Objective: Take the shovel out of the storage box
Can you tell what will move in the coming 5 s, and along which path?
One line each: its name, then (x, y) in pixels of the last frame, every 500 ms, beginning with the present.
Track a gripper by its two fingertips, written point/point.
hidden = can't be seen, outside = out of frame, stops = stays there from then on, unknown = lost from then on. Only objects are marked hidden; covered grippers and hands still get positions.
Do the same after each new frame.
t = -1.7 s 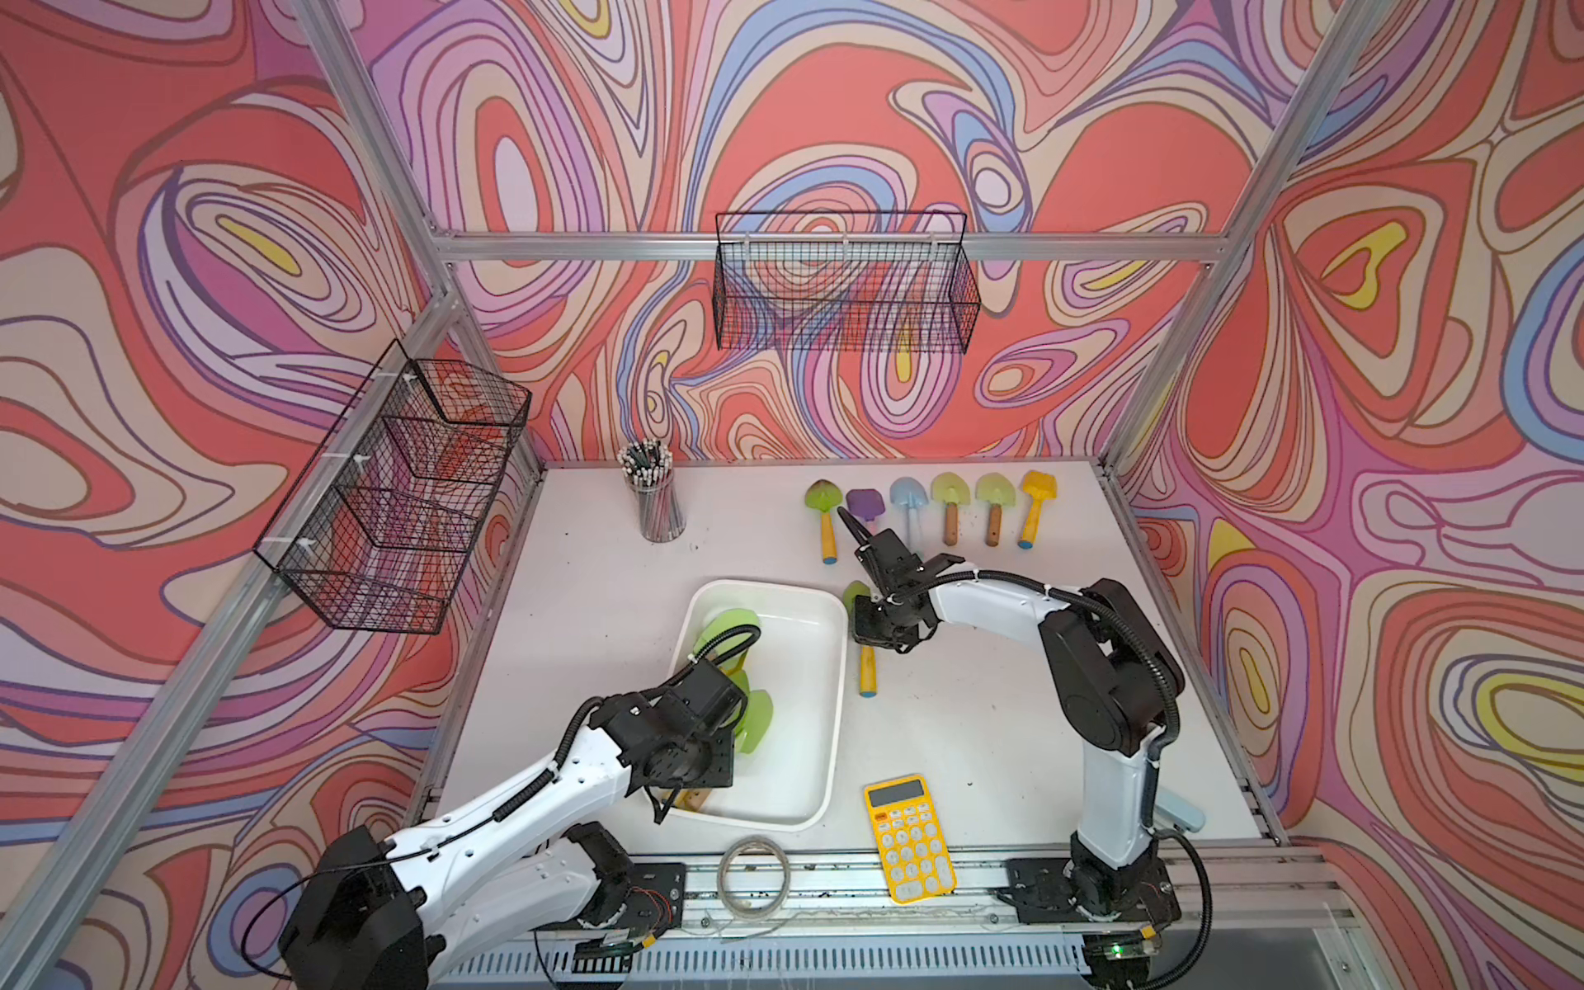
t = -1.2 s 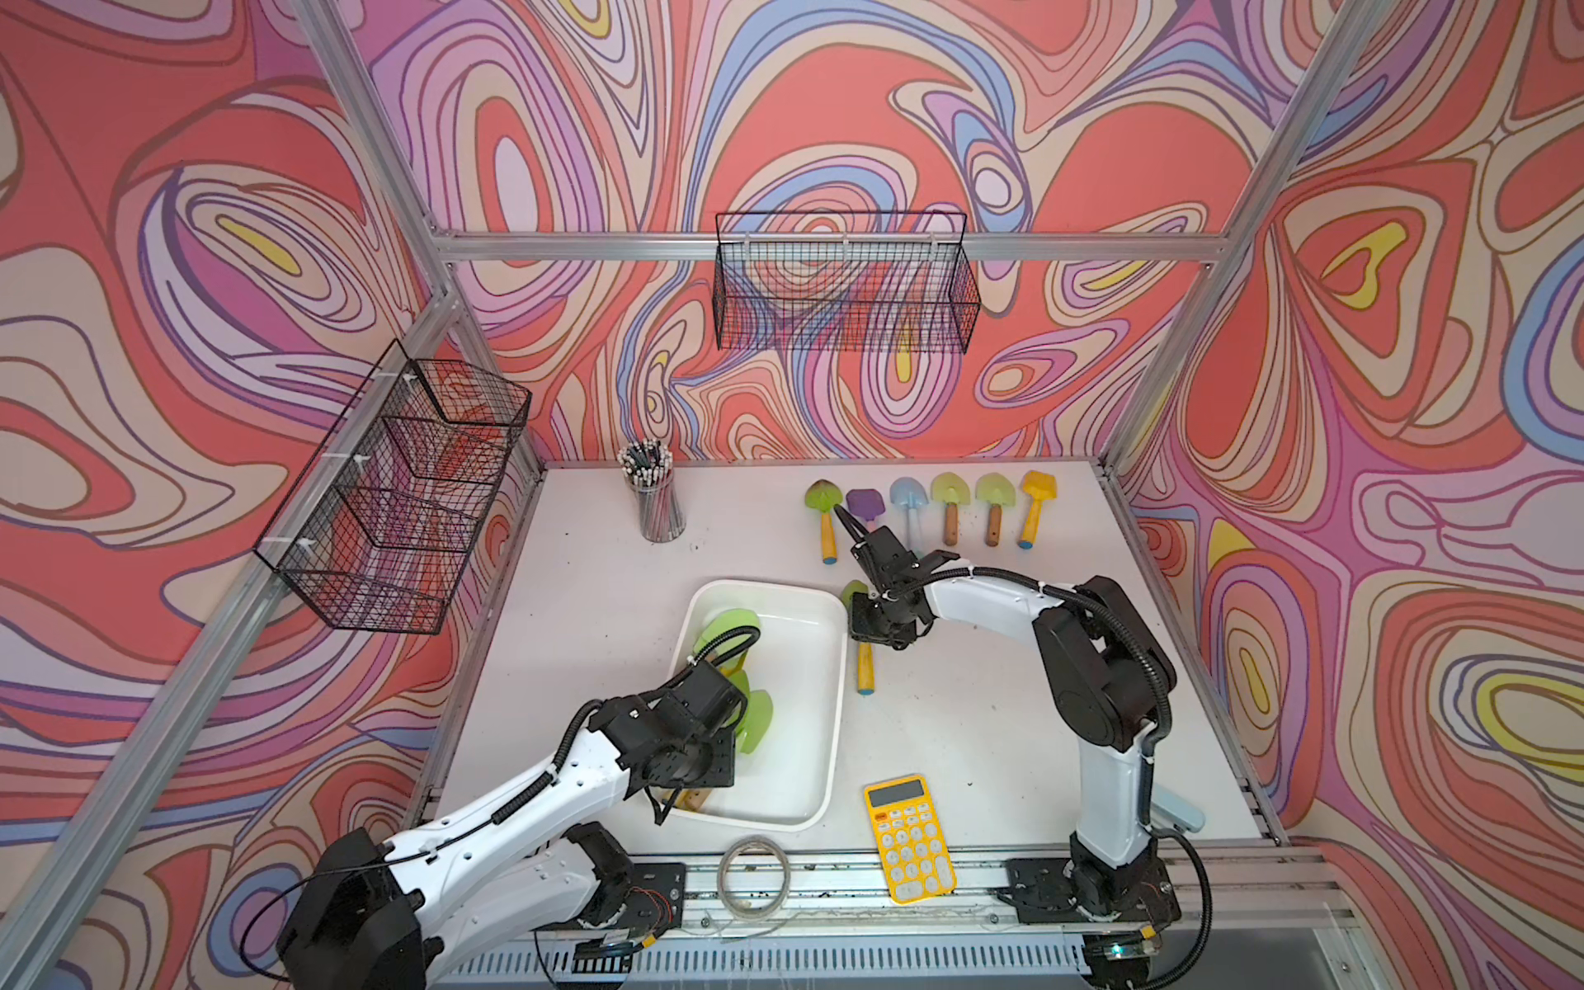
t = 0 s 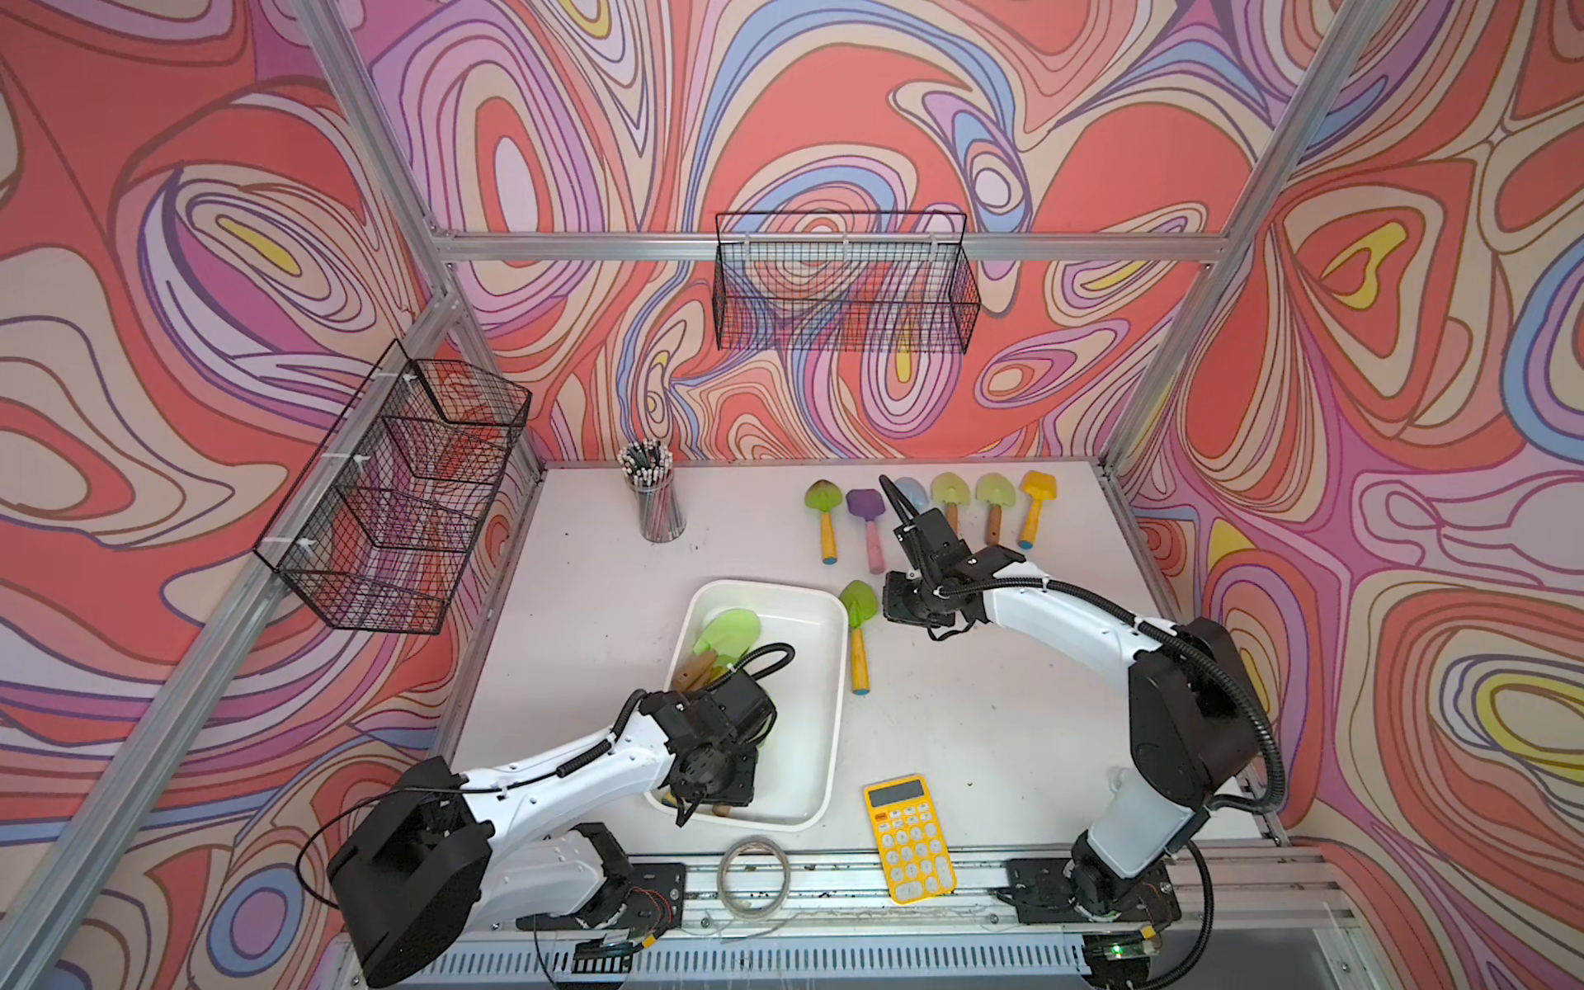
light green shovel with wooden handle: (718, 653) (720, 653) (723, 653) (767, 624) (797, 577) (803, 573) (808, 570) (811, 569) (832, 568) (865, 576) (894, 594)
robot's left gripper: (721, 790)/(746, 791) (727, 798)/(747, 800) (749, 770)/(763, 771) (769, 681)/(781, 679) (810, 627)/(818, 623) (820, 622)/(826, 618) (826, 614)/(830, 611) (831, 616)/(836, 613) (810, 635)/(829, 627) (726, 709)/(765, 705) (686, 754)/(730, 744)
robot's right gripper: (885, 607)/(902, 610) (884, 613)/(900, 615) (888, 606)/(904, 609) (855, 582)/(870, 585) (814, 574)/(823, 578) (809, 572)/(813, 576) (806, 573)/(809, 577) (804, 569)/(804, 573) (815, 567)/(815, 570) (849, 565)/(856, 568) (891, 604)/(901, 606)

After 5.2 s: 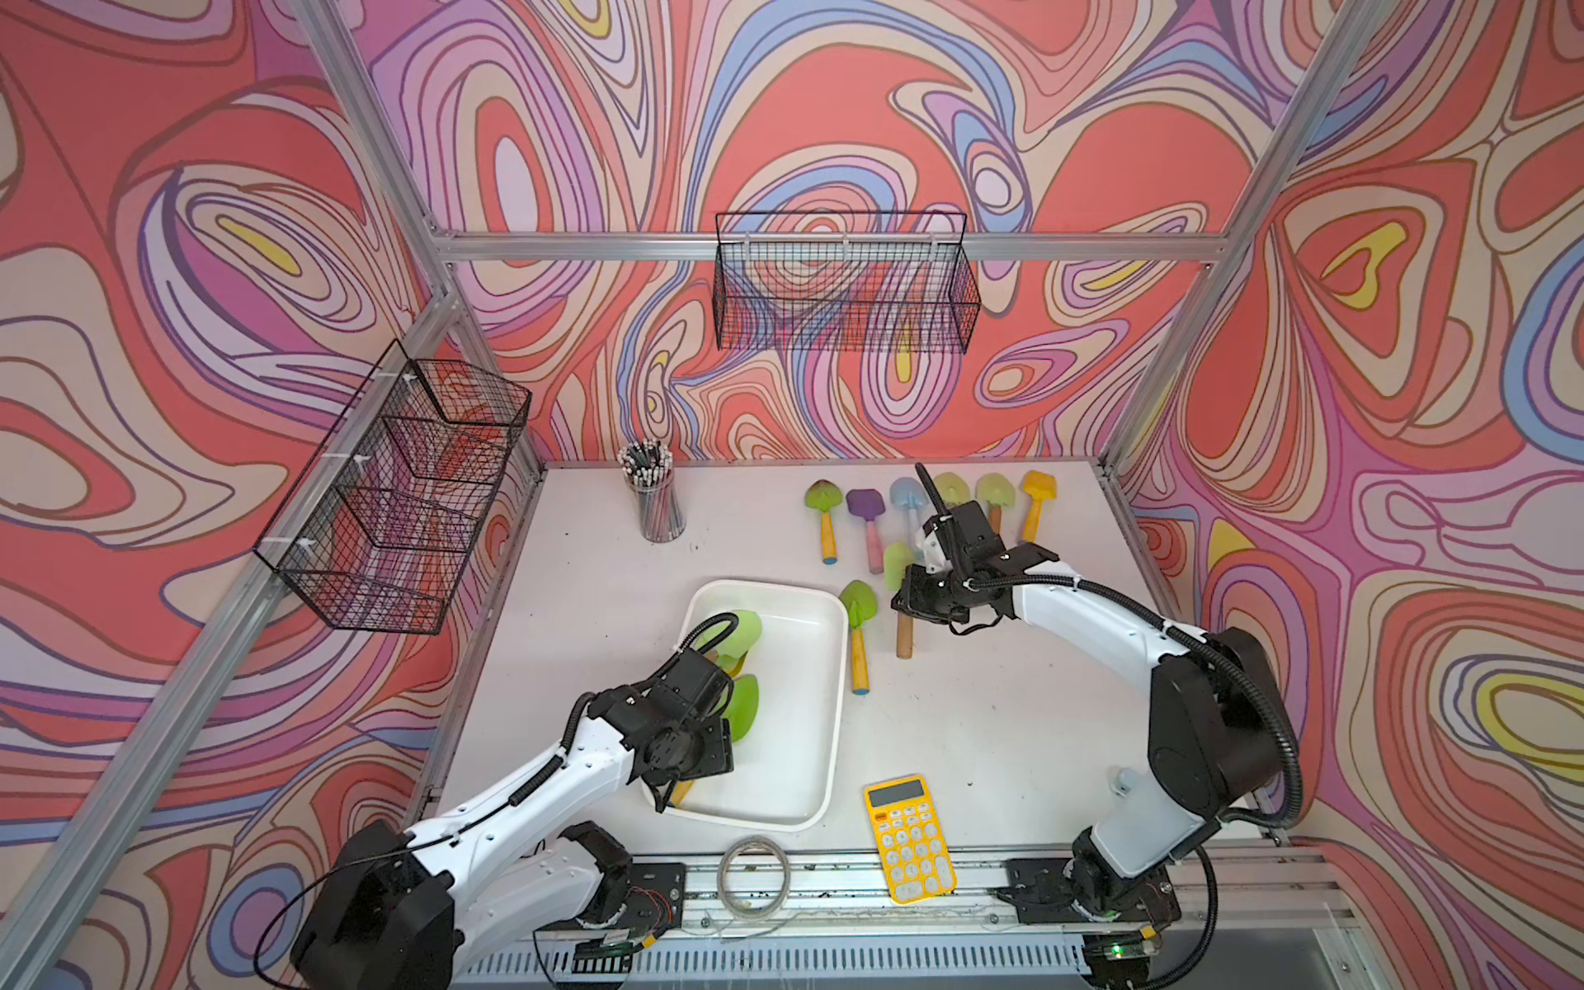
light green shovel with wooden handle: (903, 601) (912, 608) (920, 614) (923, 630) (917, 631) (906, 622) stops
green shovel with yellow handle: (720, 738) (742, 730) (764, 723) (772, 730) (769, 734) (764, 722) (760, 717) (765, 708) (774, 676) (792, 611) (814, 564)
robot's left gripper: (683, 764)/(727, 755) (706, 766)/(739, 763) (753, 725)/(778, 723) (759, 728)/(786, 729) (757, 751)/(793, 753) (758, 765)/(800, 769) (765, 781)/(798, 786) (762, 786)/(775, 788) (755, 747)/(771, 747) (791, 675)/(804, 673) (824, 637)/(832, 634)
robot's right gripper: (894, 604)/(904, 607) (897, 607)/(907, 610) (913, 619)/(924, 621) (917, 636)/(928, 638) (910, 637)/(921, 638) (895, 625)/(905, 626) (894, 626)/(910, 628) (901, 625)/(919, 627) (900, 612)/(918, 614) (861, 575)/(875, 579) (827, 569)/(836, 573)

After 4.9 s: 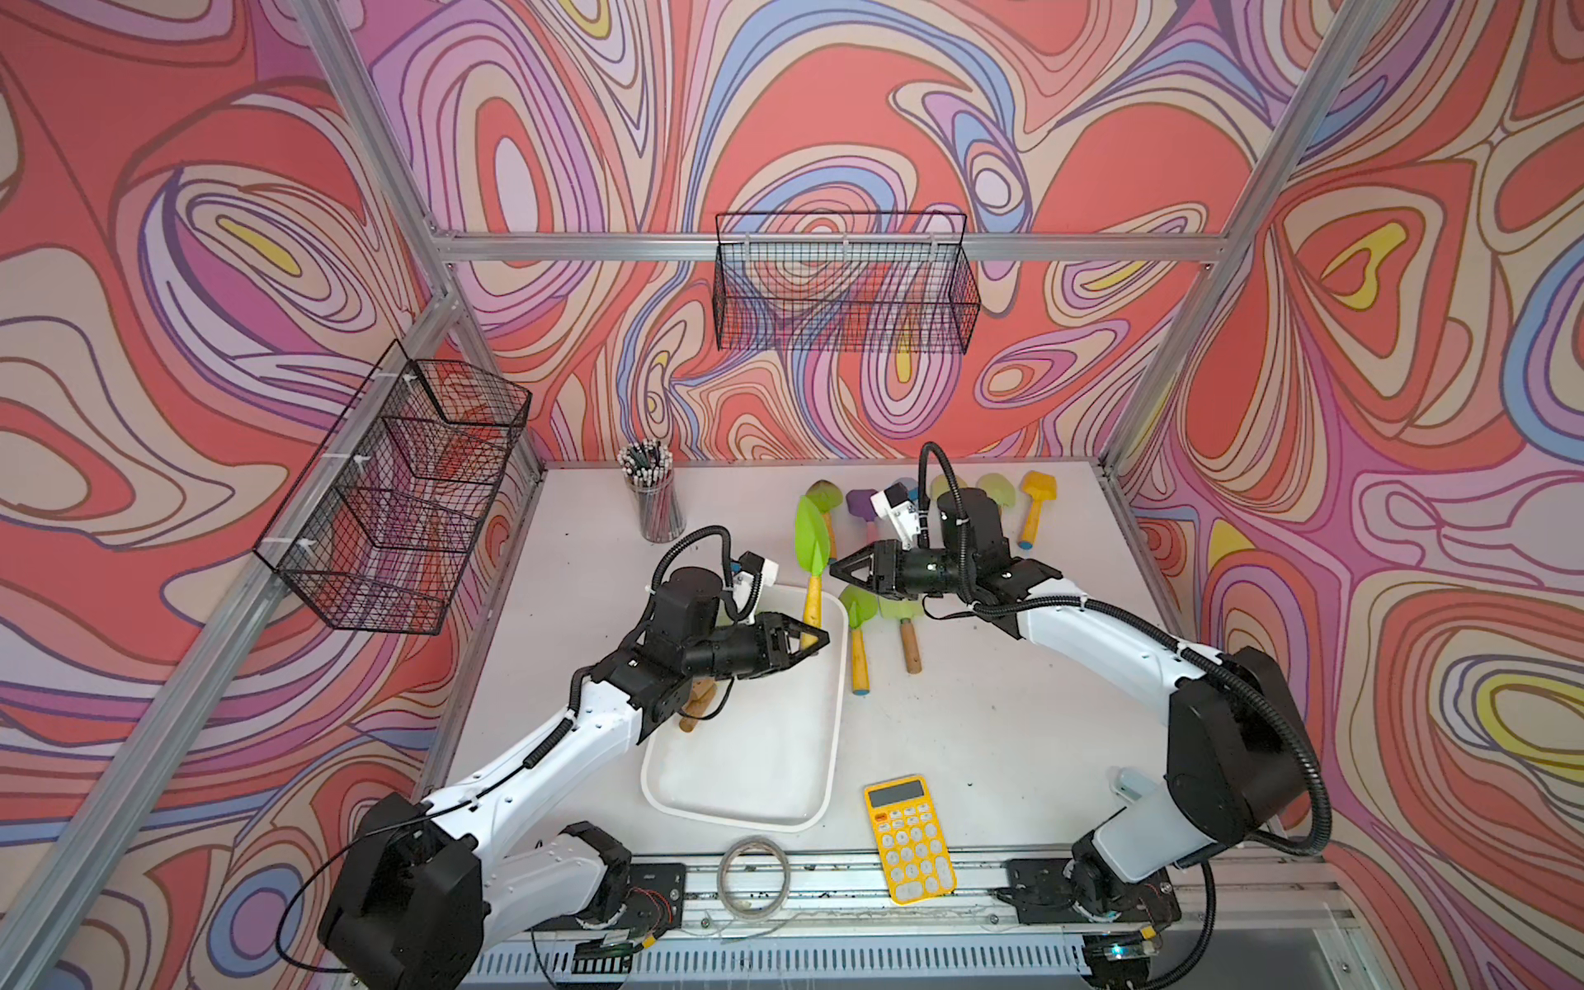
green shovel with yellow handle: (812, 567) (822, 552) (819, 552) (819, 548) (827, 554) (826, 552) (830, 544) (847, 543) (878, 558) (923, 596) (946, 609)
robot's left gripper: (818, 643)/(827, 640) (835, 628)/(841, 625) (834, 627)/(838, 623) (836, 623)/(839, 619) (851, 630)/(854, 626) (839, 627)/(842, 623) (853, 625)/(855, 622) (856, 626)/(859, 623) (767, 623)/(806, 618) (717, 662)/(758, 660) (705, 654)/(747, 653)
robot's right gripper: (831, 570)/(840, 573) (827, 574)/(833, 578) (832, 564)/(837, 567) (831, 552)/(833, 554) (825, 556)/(825, 558) (833, 558)/(835, 561) (826, 552)/(826, 556) (826, 558)/(825, 561) (856, 541)/(860, 544) (916, 600)/(925, 601) (945, 613)/(953, 614)

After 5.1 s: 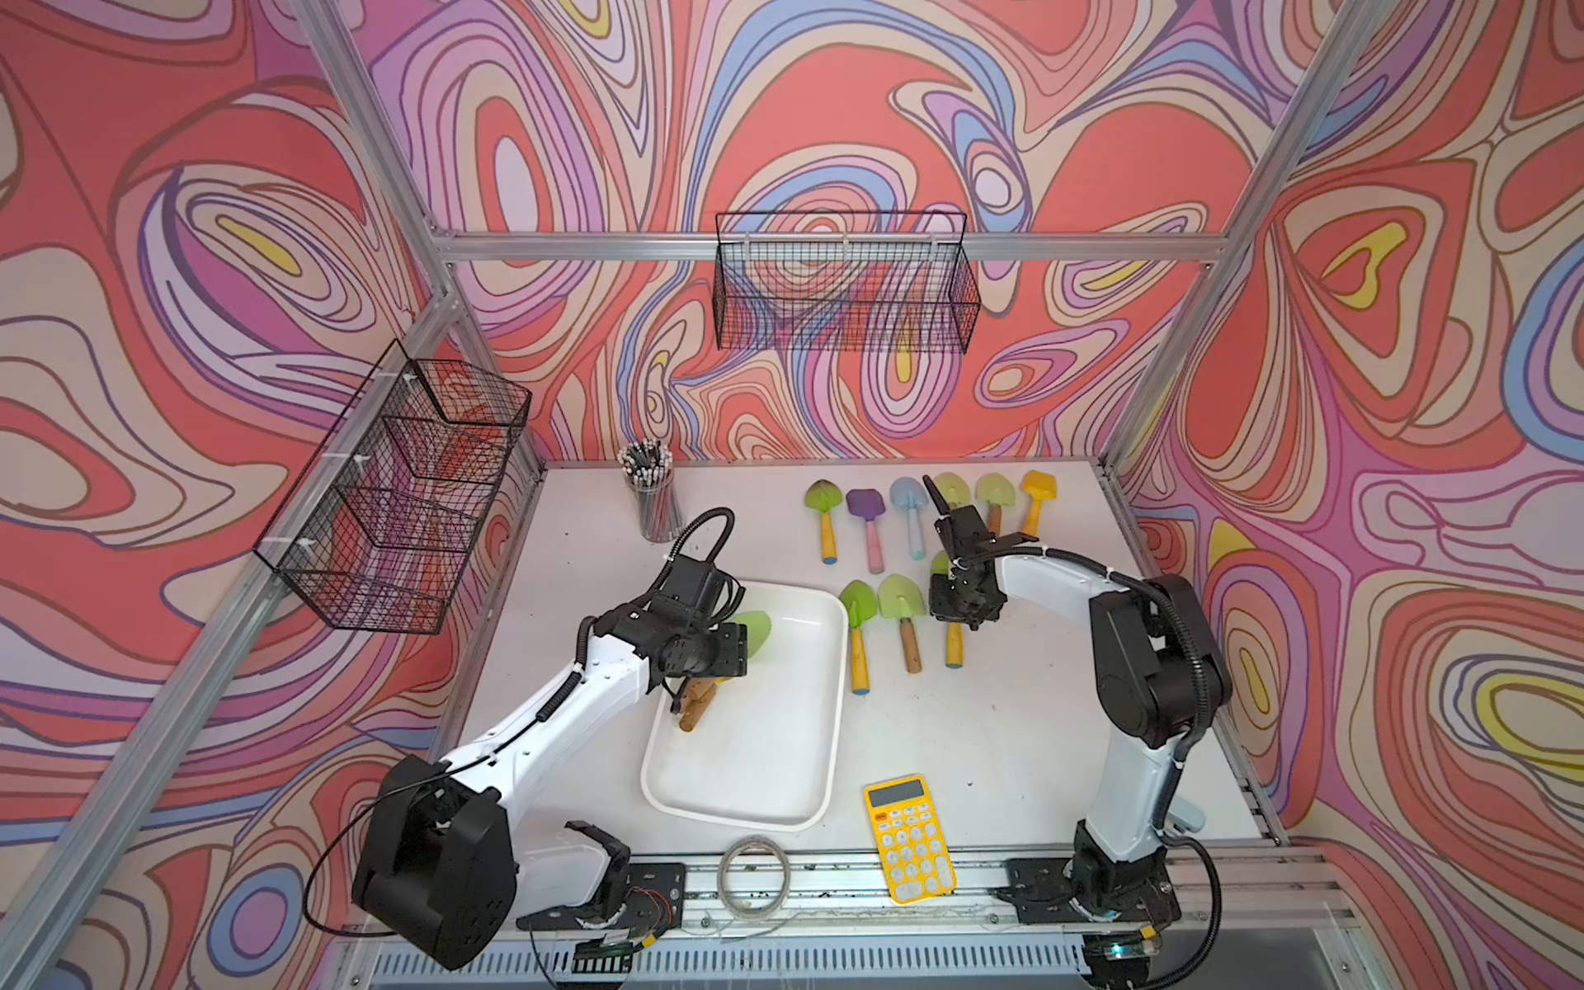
light green shovel with wooden handle: (728, 663) (728, 663) (729, 664) (734, 666) (738, 667) (738, 661) (748, 633) (780, 579) (804, 552) (817, 547) (824, 549)
robot's left gripper: (704, 654)/(746, 653) (703, 657)/(746, 655) (704, 665)/(743, 664) (726, 678)/(753, 679) (716, 707)/(744, 709) (729, 709)/(742, 709) (737, 690)/(750, 690) (786, 635)/(796, 631) (821, 608)/(826, 603) (830, 606)/(833, 602) (839, 612)/(843, 608)
robot's right gripper: (945, 614)/(954, 615) (941, 614)/(951, 615) (937, 612)/(953, 614) (941, 593)/(958, 596) (943, 599)/(960, 601) (945, 598)/(958, 600) (936, 584)/(955, 587) (882, 566)/(895, 570) (841, 570)/(847, 572) (823, 560)/(826, 562) (815, 560)/(817, 562)

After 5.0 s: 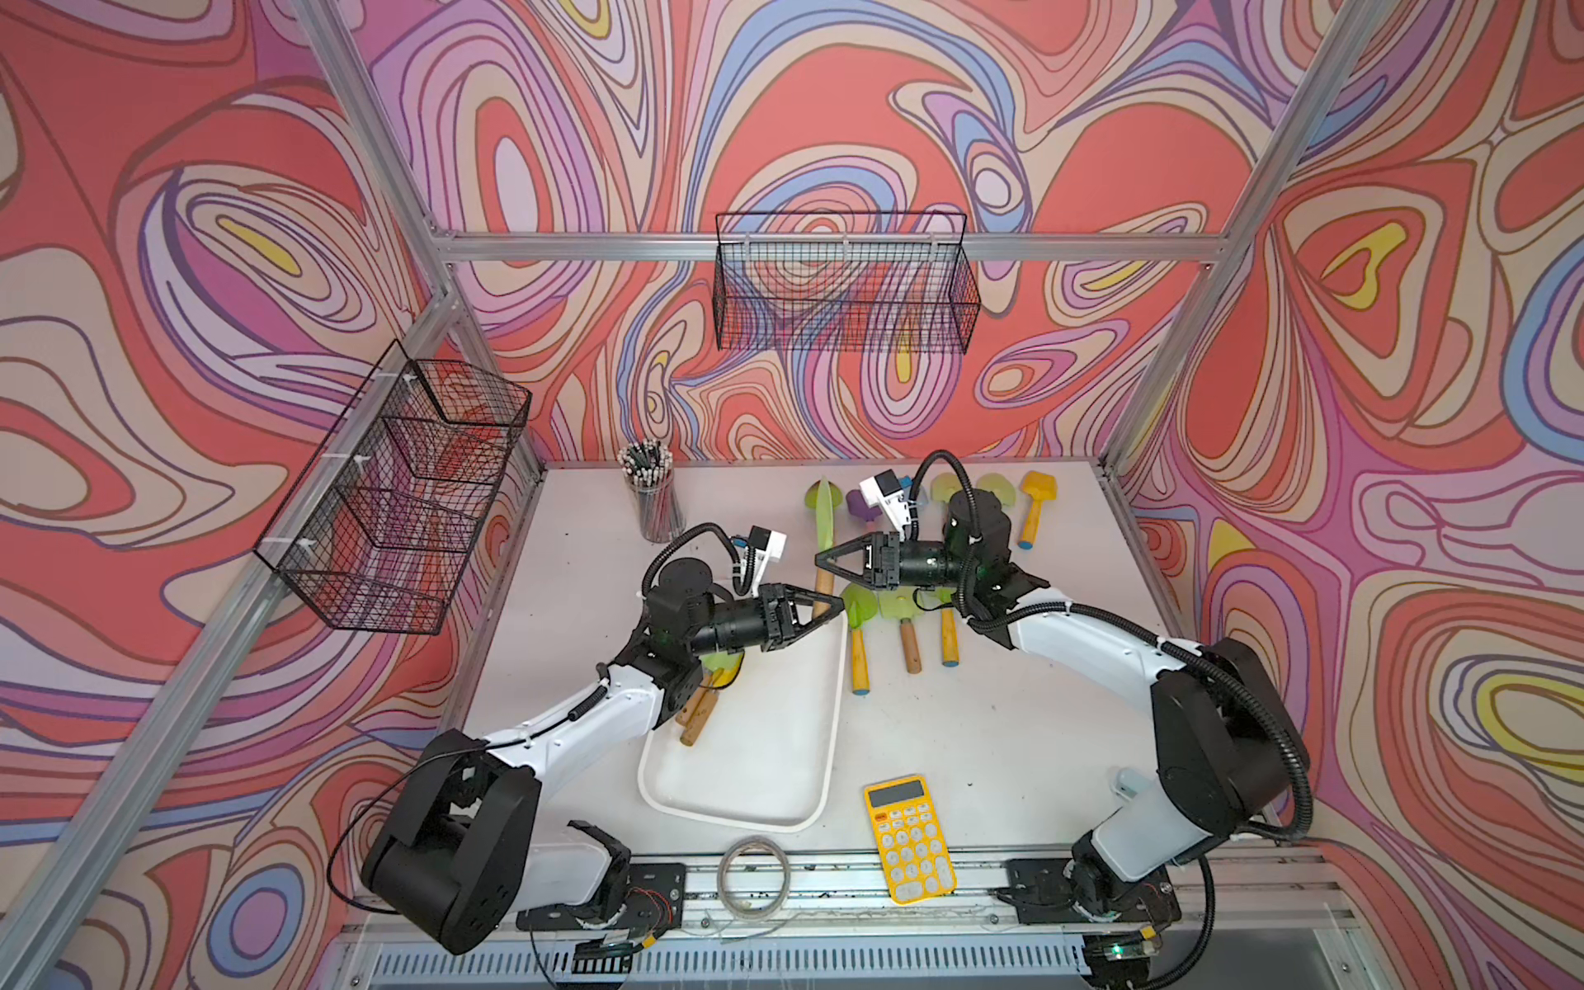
light green shovel with wooden handle: (824, 549) (824, 549) (878, 548) (932, 560) (971, 583) (986, 596) stops
light green shovel with wooden handle: (713, 666) (713, 666) (713, 666) (713, 666) (713, 666) (713, 666) (713, 667) (713, 668) (713, 667) (723, 643) (754, 593)
robot's left gripper: (839, 612)/(843, 608) (827, 624)/(842, 611) (745, 614)/(784, 607) (700, 662)/(720, 660) (700, 683)/(708, 683) (687, 689)/(702, 690) (693, 701)/(714, 703) (698, 707)/(722, 709) (706, 717)/(722, 717) (704, 694)/(718, 693) (757, 646)/(770, 644)
robot's right gripper: (815, 560)/(817, 562) (816, 559)/(818, 561) (866, 542)/(872, 545) (929, 569)/(940, 571) (969, 591)/(982, 592) (984, 598)/(996, 598) (981, 610)/(993, 610) (979, 611)/(994, 612) (982, 588)/(1000, 590) (974, 573)/(991, 575) (916, 554)/(931, 558)

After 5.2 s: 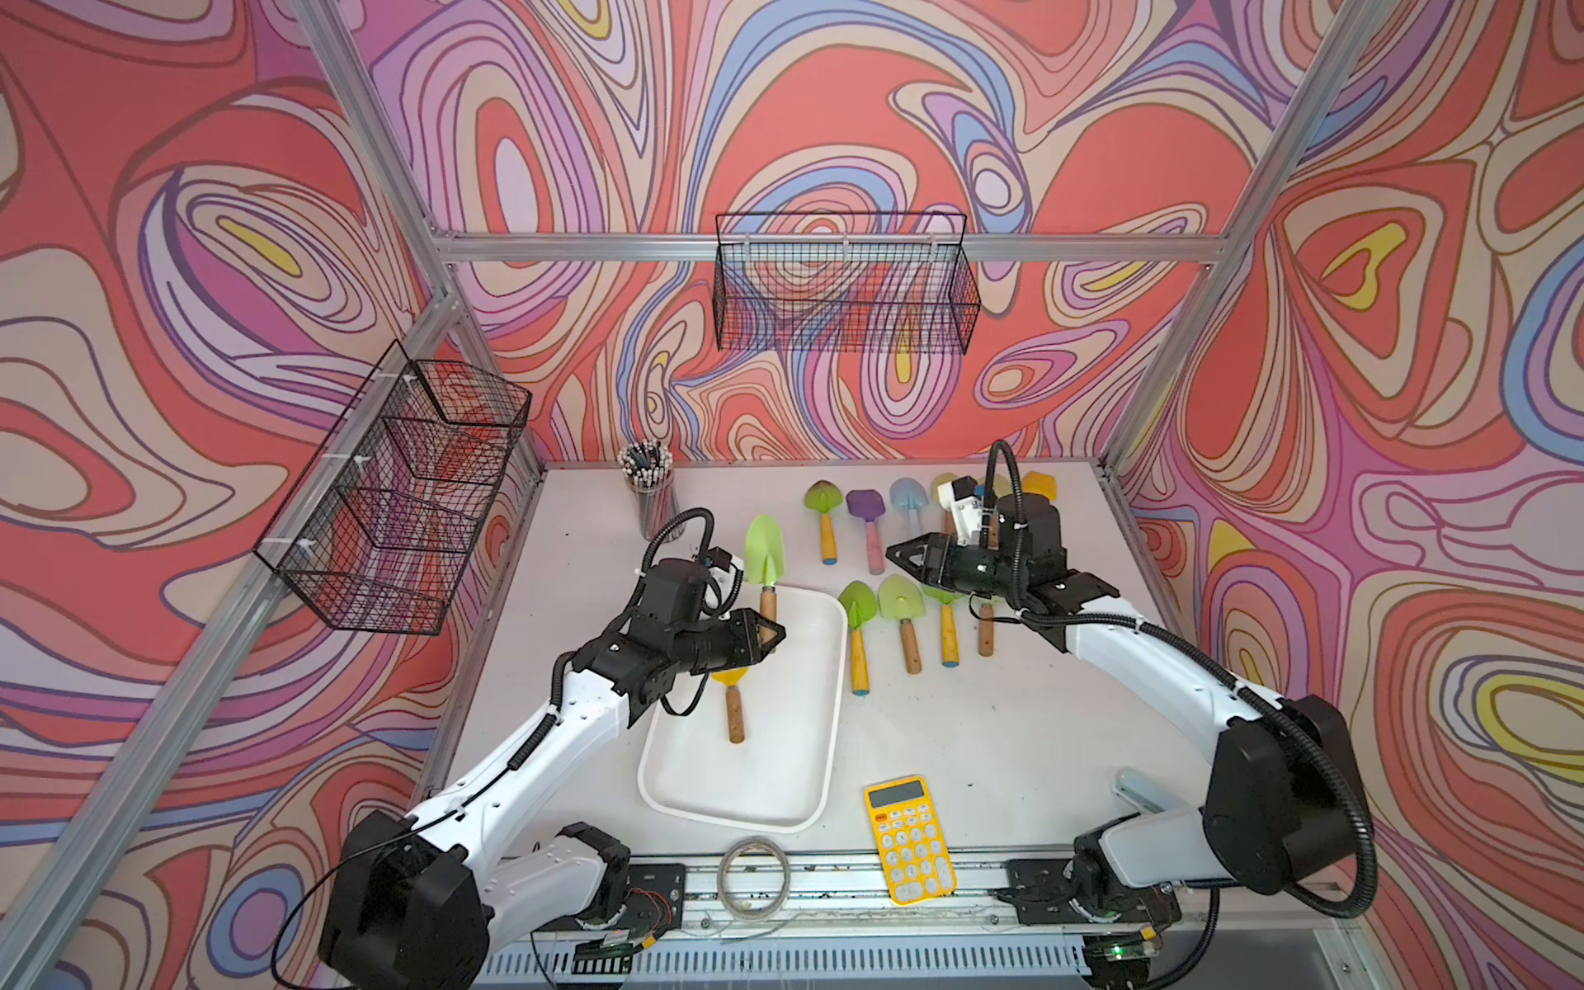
light green shovel with wooden handle: (765, 577) (793, 555) (804, 552) (811, 554) (814, 552) (817, 550) (856, 543) (928, 558) (994, 572) (1036, 588) (1032, 594)
robot's left gripper: (773, 635)/(783, 633) (809, 617)/(815, 613) (819, 610)/(823, 607) (826, 615)/(830, 612) (825, 615)/(829, 612) (810, 634)/(833, 621) (758, 637)/(803, 629) (700, 660)/(758, 650) (689, 685)/(742, 674) (705, 705)/(750, 699) (706, 714)/(749, 708)
robot's right gripper: (886, 552)/(897, 556) (829, 566)/(833, 567) (810, 577)/(812, 578) (803, 570)/(802, 572) (805, 567)/(805, 569) (809, 563)/(809, 564) (846, 550)/(850, 552) (923, 566)/(932, 569) (994, 578)/(1005, 582) (1031, 592)/(1043, 596) (1025, 596)/(1036, 599)

